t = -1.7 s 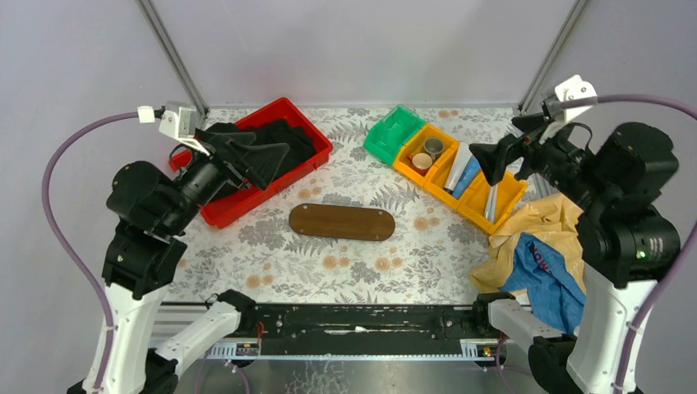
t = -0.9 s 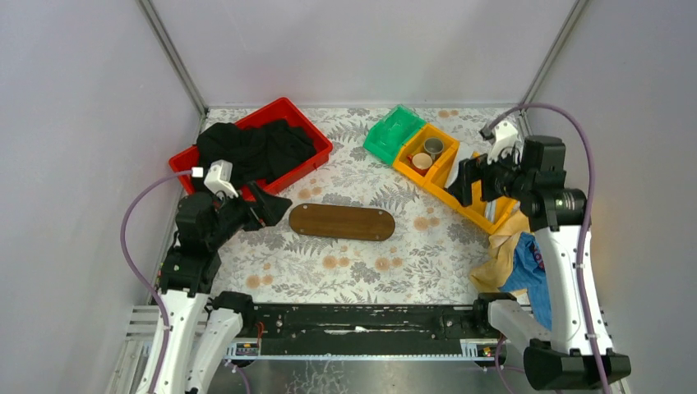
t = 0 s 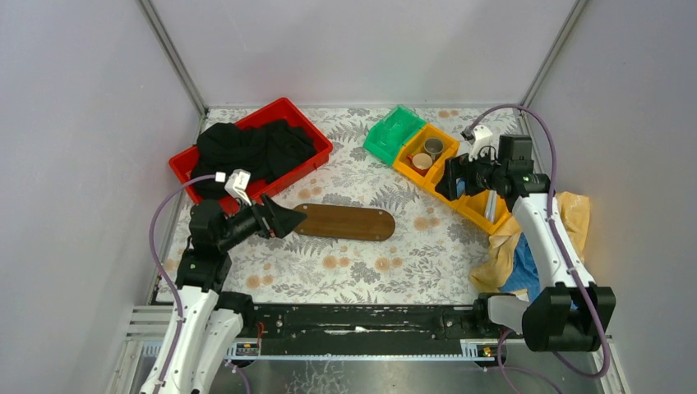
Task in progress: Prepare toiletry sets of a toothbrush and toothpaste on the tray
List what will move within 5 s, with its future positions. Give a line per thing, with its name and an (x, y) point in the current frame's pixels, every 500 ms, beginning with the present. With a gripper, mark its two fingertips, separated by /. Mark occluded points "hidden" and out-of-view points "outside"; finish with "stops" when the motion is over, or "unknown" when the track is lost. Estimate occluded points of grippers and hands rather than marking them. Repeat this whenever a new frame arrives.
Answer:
clear textured acrylic holder: (395, 131) (395, 131) (395, 131) (395, 131) (395, 131) (394, 131) (395, 129) (398, 130) (400, 147) (403, 179) (405, 188)
robot's left gripper: (289, 211)/(306, 213) (302, 213)/(312, 209) (301, 210)/(311, 206) (300, 210)/(311, 206) (300, 210)/(311, 206) (300, 210)/(311, 207) (301, 211)/(311, 207) (304, 211)/(313, 208) (331, 217)/(333, 222) (352, 204)/(348, 208) (389, 202)/(387, 205)
robot's right gripper: (437, 188)/(461, 178) (433, 149)/(454, 146) (404, 101)/(424, 104) (409, 114)/(419, 116) (408, 121)/(416, 123) (410, 123)/(413, 124) (407, 119)/(410, 119) (407, 101)/(407, 101) (418, 138)/(418, 138) (415, 165)/(415, 165) (416, 169)/(416, 169)

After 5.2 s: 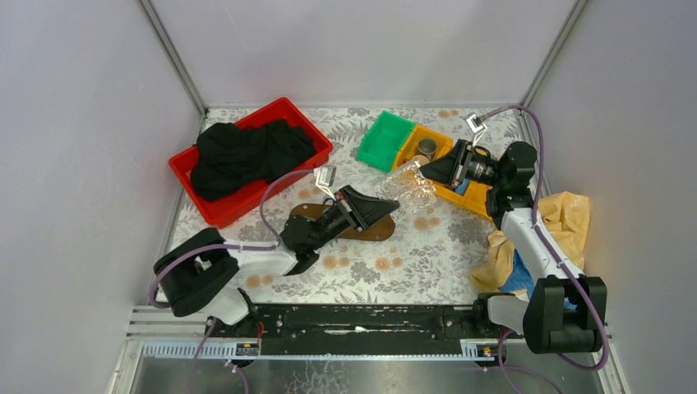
clear textured acrylic holder: (405, 188) (389, 199) (353, 213) (349, 221) (346, 222) (344, 221) (344, 217) stops
robot's left gripper: (397, 198)/(397, 199) (381, 205)/(381, 205) (346, 219)/(346, 219) (339, 222)/(339, 222) (339, 220)/(339, 220) (336, 215)/(336, 215) (336, 212)/(336, 212) (335, 208)/(336, 206) (334, 208)/(335, 207) (332, 212)/(334, 209) (327, 209)/(330, 206)
robot's right gripper: (416, 170)/(416, 170) (414, 182)/(418, 174) (416, 202)/(420, 185) (415, 211)/(419, 193) stops

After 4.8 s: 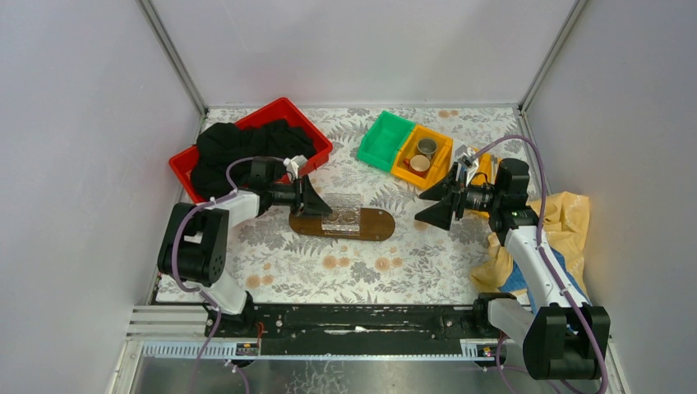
robot's left gripper: (328, 210)/(331, 207) (324, 207)/(328, 203) (304, 199)/(312, 195) (273, 186)/(295, 189) (264, 188)/(289, 188) (264, 193)/(291, 194) (270, 196)/(296, 198) (274, 198)/(299, 201) stops
robot's right gripper: (416, 215)/(420, 196) (416, 215)/(420, 196) (417, 215)/(422, 194) (428, 198)/(443, 180) (444, 168)/(469, 157) (456, 154)/(478, 150) (484, 169)/(492, 170) (500, 177)/(508, 177) (481, 171)/(488, 171) (465, 158)/(474, 159) (461, 155)/(471, 157)

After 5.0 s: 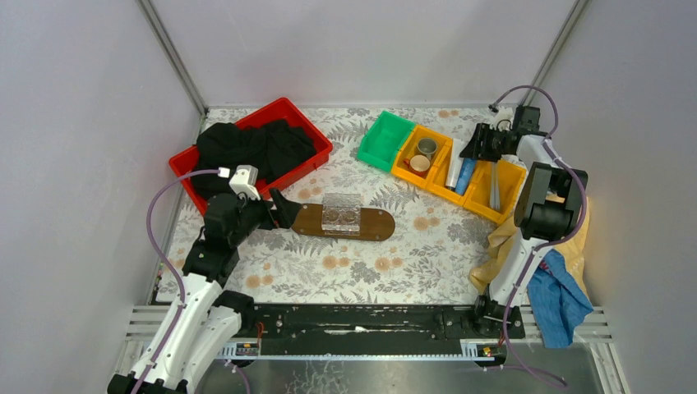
orange mug: (418, 164) (418, 164) (418, 164) (418, 164) (418, 164) (418, 163) (420, 157) (418, 161) (407, 185) (389, 210) (382, 219)
robot's left gripper: (275, 202)/(301, 204) (275, 202)/(301, 204) (275, 203)/(301, 204) (275, 202)/(301, 204) (275, 202)/(301, 204) (275, 202)/(301, 204) (275, 202)/(301, 203) (290, 200)/(311, 209) (316, 206)/(324, 218) (348, 213)/(354, 230) (362, 218)/(369, 229)
robot's right gripper: (460, 155)/(471, 157) (456, 155)/(467, 156) (419, 144)/(429, 138) (420, 156)/(428, 152) (422, 157)/(428, 153) (424, 160)/(427, 158) (427, 157)/(427, 157) (427, 148)/(427, 148) (409, 175)/(409, 175) (386, 203)/(386, 203) (383, 212)/(383, 212)

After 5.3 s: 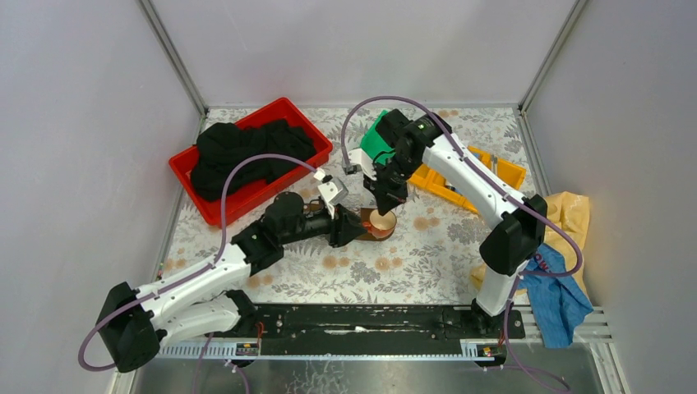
orange mug: (380, 223) (380, 224) (380, 224) (381, 225) (381, 225) (377, 226) (370, 230) (343, 211) (304, 196) (301, 208) (304, 213)
robot's left gripper: (363, 221)/(369, 229) (368, 222)/(372, 229) (361, 222)/(368, 234) (366, 228)/(369, 234) (366, 226)/(372, 235) (369, 230)/(369, 230) (360, 237)/(360, 237) (335, 223)/(335, 223) (300, 207)/(300, 207) (298, 219)/(298, 219) (301, 224)/(301, 224)
robot's right gripper: (381, 213)/(381, 213) (381, 214)/(381, 214) (381, 214)/(381, 214) (382, 215)/(382, 215) (381, 215)/(381, 215) (381, 216)/(381, 216) (379, 225)/(380, 208) (403, 201)/(406, 183) (415, 201)/(422, 188) (418, 199)/(424, 185) (420, 198)/(426, 184)

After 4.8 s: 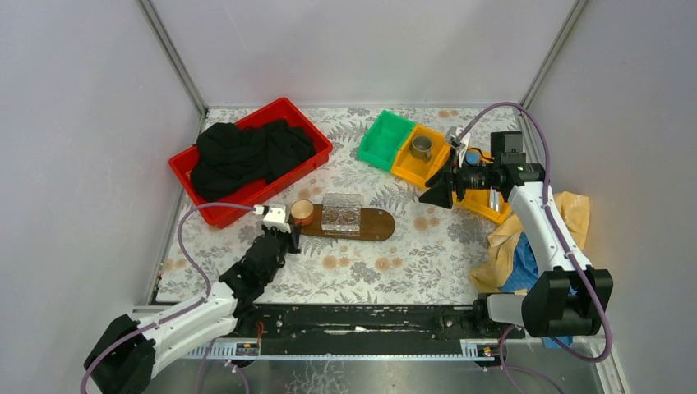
robot's left gripper: (299, 223)/(299, 223) (302, 223)/(302, 223) (302, 224)/(302, 224) (297, 221)/(308, 223) (289, 209)/(316, 212) (299, 173)/(326, 182) (290, 181)/(319, 191) (278, 186)/(308, 194) stops
robot's right gripper: (420, 198)/(425, 184) (420, 198)/(426, 184) (421, 198)/(426, 184) (421, 197)/(426, 184) (422, 197)/(428, 183) (419, 166)/(430, 153) (413, 150)/(422, 139) (412, 153)/(419, 144) (415, 155)/(419, 150) (417, 152)/(418, 152) (420, 143)/(421, 142)

